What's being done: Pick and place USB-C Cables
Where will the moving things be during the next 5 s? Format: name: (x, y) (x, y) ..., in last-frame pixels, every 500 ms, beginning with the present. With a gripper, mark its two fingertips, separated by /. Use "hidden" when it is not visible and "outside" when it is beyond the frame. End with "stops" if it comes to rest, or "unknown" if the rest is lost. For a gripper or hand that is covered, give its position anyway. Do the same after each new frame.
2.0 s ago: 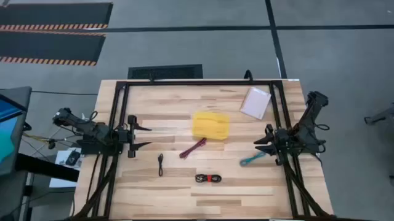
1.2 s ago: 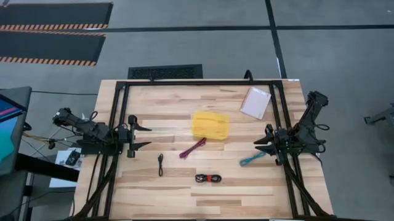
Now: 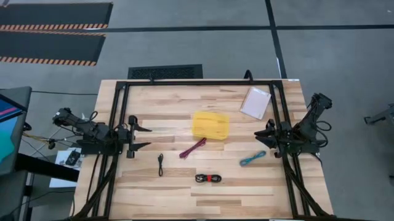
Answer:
teal coiled cable: (253, 158) (253, 158) (253, 158) (253, 158) (253, 158) (253, 158) (253, 158) (243, 151) (231, 141) (219, 131) (206, 129)
robot's left gripper: (152, 132)/(151, 143) (150, 127)/(148, 135) (146, 119)/(144, 125) (146, 118)/(145, 125) (159, 124)/(159, 134) (163, 131)/(163, 140) (163, 130)/(163, 139) (163, 128)/(164, 137) (163, 126)/(164, 135) (169, 118)/(170, 129) (188, 121)/(188, 133)
robot's right gripper: (256, 137)/(255, 133) (256, 135)/(255, 131) (262, 115)/(262, 112) (257, 115)/(258, 111) (251, 134)/(253, 130) (257, 153)/(258, 147) (253, 165)/(252, 155) (254, 162)/(254, 158) (245, 157)/(245, 157) (218, 136)/(218, 136) (202, 130)/(202, 130)

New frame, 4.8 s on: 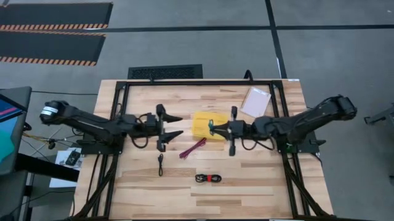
teal coiled cable: (211, 128) (198, 130) (196, 132) (195, 133) (196, 133) (196, 130) (198, 120) (205, 118) (208, 120) (208, 121) (210, 124)
robot's left gripper: (183, 119)/(184, 131) (193, 125)/(192, 137) (198, 127)/(197, 138) (198, 129)/(197, 135) (197, 133)/(197, 133) (198, 129)/(198, 129) (198, 119)/(198, 119) (206, 116)/(206, 116) (210, 121)/(210, 121) (207, 121)/(207, 121) (207, 120)/(207, 122)
robot's right gripper: (210, 129)/(210, 128) (196, 132)/(196, 131) (194, 135)/(194, 134) (194, 136)/(194, 135) (194, 136)/(194, 135) (194, 137)/(194, 131) (201, 135)/(202, 125) (225, 139)/(226, 131) (230, 143)/(232, 136) stops

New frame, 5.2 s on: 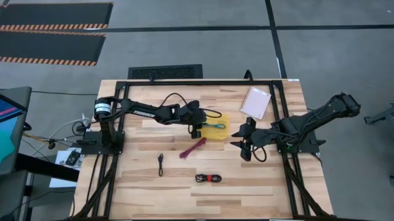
robot's left gripper: (207, 119)/(207, 123) (201, 116)/(201, 123) (174, 128)/(175, 135) (166, 134)/(169, 139) (148, 114)/(153, 117) stops
robot's right gripper: (230, 143)/(232, 136) (230, 144)/(233, 136) (215, 157)/(216, 148) (186, 150)/(186, 140) (165, 160)/(162, 151) (158, 163)/(155, 154) (159, 160)/(156, 152) (159, 161)/(157, 154) (160, 160)/(157, 153) (161, 160)/(159, 154) (162, 156)/(162, 155)

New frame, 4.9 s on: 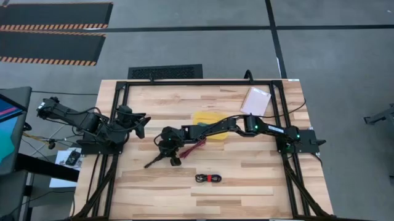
thin black coiled cable: (155, 161) (160, 151) (179, 136) (212, 124) (225, 117) (213, 115) (194, 119) stops
robot's left gripper: (146, 114)/(150, 117) (146, 113)/(150, 116) (145, 111)/(150, 114) (144, 108)/(149, 112) (165, 113)/(169, 119) (189, 115)/(190, 122) (197, 119)/(197, 126) (198, 120)/(197, 127) (204, 121)/(204, 125) (203, 120)/(203, 121) (203, 120)/(204, 121)
robot's right gripper: (161, 157)/(161, 156) (165, 149)/(165, 149) (187, 132)/(187, 132) (223, 122)/(223, 121) (230, 121)/(230, 119) (222, 120)/(222, 119) (204, 124)/(204, 123) (201, 126)/(201, 124) (201, 126)/(201, 125) (201, 125)/(201, 124) (202, 131)/(202, 124)

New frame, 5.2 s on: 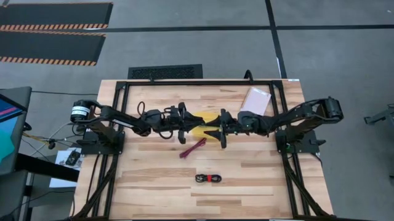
thin black coiled cable: (194, 119) (191, 117) (197, 118) (201, 121) (205, 124) (211, 125) (214, 126) stops
robot's left gripper: (203, 119)/(203, 120) (200, 117)/(200, 118) (205, 117)/(205, 118) (207, 122)/(207, 123) (205, 123)/(206, 124) (206, 124)/(206, 125) (208, 119)/(210, 126) (212, 116)/(214, 125) (211, 117)/(213, 127) (204, 139)/(207, 151) (197, 152)/(201, 164)
robot's right gripper: (203, 132)/(204, 125) (217, 136)/(218, 130) (232, 144)/(232, 138) (232, 149)/(233, 144) (232, 149)/(232, 144) (231, 149)/(232, 144) (231, 149)/(232, 144) (231, 149)/(232, 144) (232, 152)/(233, 146) (230, 160)/(230, 154) (218, 175)/(218, 164)

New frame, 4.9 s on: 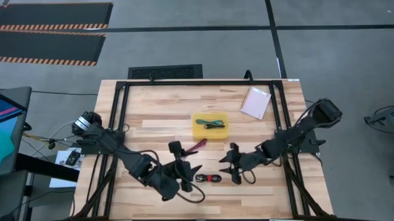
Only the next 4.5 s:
black cable with red strap: (208, 178) (208, 179) (208, 179) (207, 178) (206, 161) (214, 147) (212, 135) (208, 128) stops
robot's left gripper: (198, 152)/(201, 164) (197, 152)/(201, 165) (197, 152)/(201, 165) (196, 151)/(200, 163) (195, 142)/(198, 154) (168, 118)/(173, 129) (174, 118)/(175, 127) (195, 119)/(195, 128) (207, 124)/(206, 134) (208, 127)/(207, 137)
robot's right gripper: (219, 171)/(219, 163) (217, 187)/(216, 175) (216, 183)/(216, 175) (216, 179)/(216, 178) (216, 163)/(216, 161) (223, 149)/(223, 147) (217, 139)/(217, 138) (210, 135)/(210, 133) stops

